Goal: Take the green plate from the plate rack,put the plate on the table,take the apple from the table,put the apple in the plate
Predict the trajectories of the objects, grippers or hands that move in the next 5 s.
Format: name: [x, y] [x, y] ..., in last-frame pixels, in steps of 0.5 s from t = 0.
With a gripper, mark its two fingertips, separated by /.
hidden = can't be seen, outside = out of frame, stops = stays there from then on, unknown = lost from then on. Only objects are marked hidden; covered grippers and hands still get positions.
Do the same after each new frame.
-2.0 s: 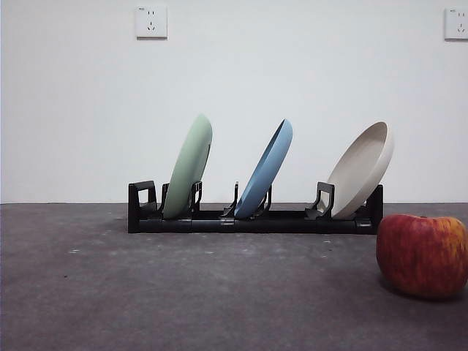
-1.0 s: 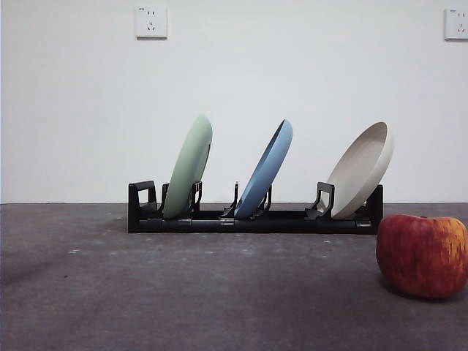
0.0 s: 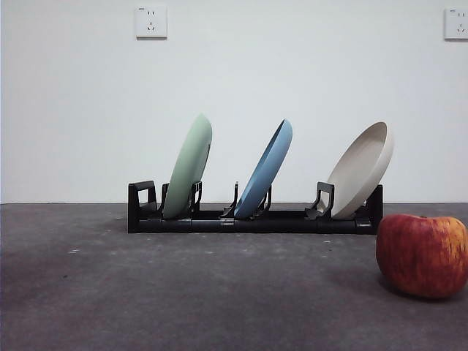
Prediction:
green plate: [187, 167] [187, 167] [187, 167] [187, 167] [187, 167] [187, 167] [187, 167] [188, 167] [190, 166] [193, 147] [187, 106]
left gripper: outside outside outside [78, 17]/[113, 0] [133, 60]/[172, 30] [172, 106]/[210, 85] [181, 140]/[218, 125] [189, 153]/[216, 146] [199, 147]/[209, 145] [201, 122]/[206, 121] [192, 74]/[197, 72]

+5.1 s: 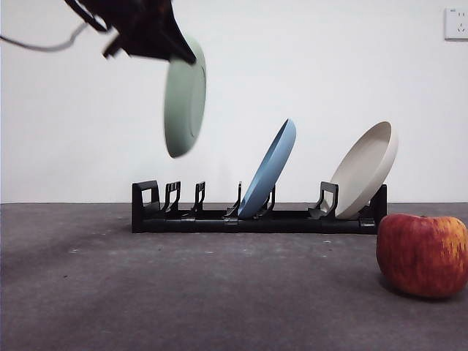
green plate: [185, 97] [147, 60] [166, 87] [220, 142] [215, 228] [221, 267] [223, 271] stops
red apple: [423, 256] [423, 256] [423, 256] [423, 256] [423, 256] [423, 256] [423, 256] [423, 256] [423, 256] [423, 256] [413, 225]
left gripper: [190, 63]/[195, 61] [163, 28]/[162, 23] [186, 67]/[183, 57] [240, 141]/[237, 128] [230, 250]/[229, 234] [253, 320]/[248, 277] [280, 207]/[254, 177] [289, 23]/[248, 31] outside outside outside
right gripper: outside outside outside outside outside outside outside outside [399, 184]/[458, 191] [384, 239]/[451, 236] [380, 224]/[445, 216]

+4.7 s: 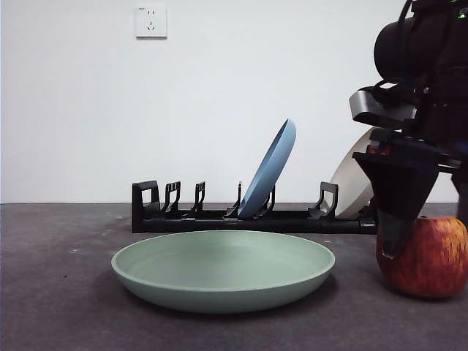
red apple: [423, 256] [405, 198] [285, 191] [235, 226] [230, 239] stops
right gripper: [388, 257]/[453, 245] [373, 196]/[437, 191] [254, 189]/[316, 188] [204, 228]/[268, 221] [193, 204]/[267, 206] [266, 66]/[344, 100] outside outside outside outside outside

